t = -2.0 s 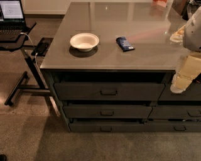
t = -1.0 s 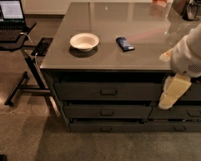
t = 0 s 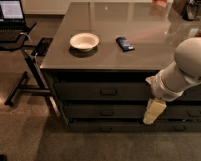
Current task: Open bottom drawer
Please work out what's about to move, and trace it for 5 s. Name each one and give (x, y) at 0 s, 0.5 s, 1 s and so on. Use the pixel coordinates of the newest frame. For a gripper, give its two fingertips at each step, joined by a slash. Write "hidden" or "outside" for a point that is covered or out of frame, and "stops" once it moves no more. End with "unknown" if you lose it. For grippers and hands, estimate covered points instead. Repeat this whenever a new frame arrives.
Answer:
robot gripper: (147, 80)/(147, 122) (142, 95)/(141, 133) (139, 109)/(136, 143) (139, 110)/(136, 144) (138, 111)/(135, 144) (137, 111)/(132, 143) (137, 112)/(131, 143) (135, 112)/(129, 142) (134, 111)/(129, 141) (132, 113)/(127, 141) (132, 114)/(127, 142)

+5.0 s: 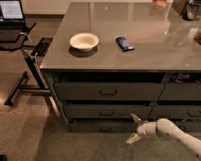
robot gripper: (132, 114)/(127, 142) (129, 118)/(126, 146) (127, 123)/(124, 150) (124, 121)/(123, 147) (124, 121)/(123, 147) (125, 119)/(123, 143) (126, 118)/(123, 138) (126, 118)/(123, 140) (125, 119)/(123, 144) (124, 119)/(122, 142) (122, 120)/(121, 139)

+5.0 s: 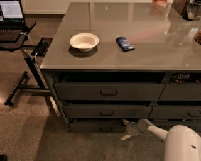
dark gray drawer: (106, 125) (106, 126) (106, 127) (106, 127) (106, 128) (106, 128) stops
robot gripper: (122, 120)/(121, 139) (122, 121)/(121, 133) (122, 123)/(120, 130) (122, 124)/(121, 132) (122, 125)/(121, 133) (122, 126)/(121, 134) (122, 127)/(121, 135) (122, 126)/(121, 135) (123, 125)/(122, 136) (126, 124)/(124, 142) (125, 126)/(123, 139)

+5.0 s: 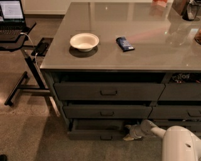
dark gray drawer: (106, 130) (106, 130) (106, 131) (106, 132) (106, 132) (106, 132) (106, 132) (105, 134) stops
robot gripper: (125, 126)/(123, 139) (125, 128)/(124, 139) (126, 131)/(125, 140) (127, 132)/(125, 141) (126, 132)/(125, 141) (127, 131)/(126, 143) (130, 129)/(129, 150) (129, 135)/(128, 149) (129, 138)/(128, 149) stops

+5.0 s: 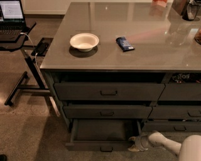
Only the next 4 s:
robot gripper: (129, 139)/(128, 149) (129, 138)/(129, 151) (131, 136)/(131, 158) (130, 141)/(130, 155) (130, 144)/(130, 155) (130, 146)/(130, 156) (130, 146)/(130, 157) (131, 145)/(131, 158) (131, 141)/(133, 160)

